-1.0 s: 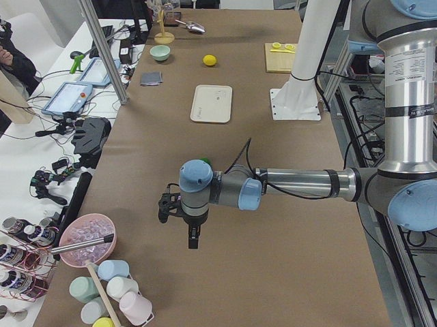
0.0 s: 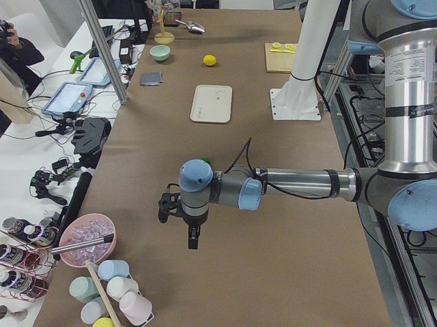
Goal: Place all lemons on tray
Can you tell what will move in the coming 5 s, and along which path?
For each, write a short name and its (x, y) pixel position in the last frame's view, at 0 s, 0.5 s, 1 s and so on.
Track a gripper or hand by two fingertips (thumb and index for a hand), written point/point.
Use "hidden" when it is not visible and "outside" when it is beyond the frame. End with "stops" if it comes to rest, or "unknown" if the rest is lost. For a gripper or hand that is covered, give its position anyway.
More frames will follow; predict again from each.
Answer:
green lime: (203, 163) (203, 163) hidden hidden (203, 163) (203, 163) (203, 163) (202, 161) (200, 154) (198, 148) (202, 131)
bystander's hand: (12, 27)/(8, 30) (7, 28)/(3, 31) (3, 29)/(0, 33) (2, 32)/(0, 36) (2, 37)/(0, 40) (2, 36)/(0, 40) (3, 36)/(0, 40) (3, 37)/(0, 40) (2, 38)/(0, 41) (2, 39)/(0, 42) (2, 40)/(0, 45)
robot's left gripper: (194, 245)/(196, 221) (193, 244)/(195, 220) (181, 227)/(183, 205) (174, 200)/(175, 181) (177, 173)/(180, 157) (194, 165)/(195, 149) (201, 168)/(203, 153) (206, 172)/(208, 157) (208, 169)/(209, 159) (204, 156)/(205, 148) (205, 124)/(207, 116)
robot's right gripper: (217, 3)/outside (213, 9)/(214, 4) (207, 23)/(208, 18) (202, 37)/(204, 31) (203, 51)/(205, 44) (205, 57)/(206, 50) (208, 60)/(208, 53) (208, 61)/(208, 54) (208, 62)/(208, 57) (206, 60)/(206, 56) (198, 62)/(199, 58)

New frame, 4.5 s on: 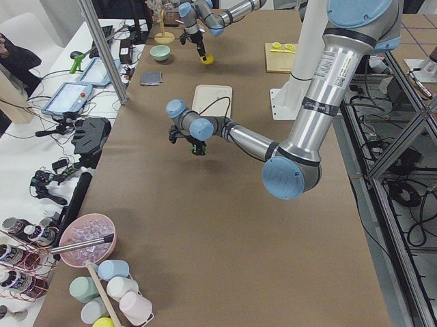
yellow lemon: (207, 59) hidden hidden hidden (203, 87) stops
green lime: (198, 148) (202, 130) (206, 112) (208, 106) (208, 111) stops
bystander's hand: (2, 39)/(0, 42) (2, 40)/(0, 45) (1, 42)/(0, 48) (1, 43)/(0, 50) (1, 43)/(0, 49) (3, 38)/(0, 42) (6, 31)/(1, 35) (7, 28)/(1, 30) (9, 28)/(3, 29) (12, 29)/(6, 31) (14, 32)/(9, 35)
robot's left gripper: (204, 155)/(205, 147) (205, 123)/(207, 115) (213, 109)/(216, 102) (212, 113)/(214, 107) (209, 116)/(213, 106) (195, 126)/(199, 112) (175, 150)/(179, 136) (159, 185)/(166, 169) (181, 224)/(186, 204) (191, 236)/(193, 213) (187, 233)/(189, 209)
robot's right gripper: (205, 60)/(205, 55) (198, 63)/(199, 59) (202, 78)/(203, 74) (204, 83)/(204, 79) (205, 84)/(205, 80) (195, 74)/(196, 68) (195, 57)/(195, 53) (212, 41)/(209, 38) (211, 26)/(209, 20) (210, 12)/(210, 5) (210, 8)/(211, 2)

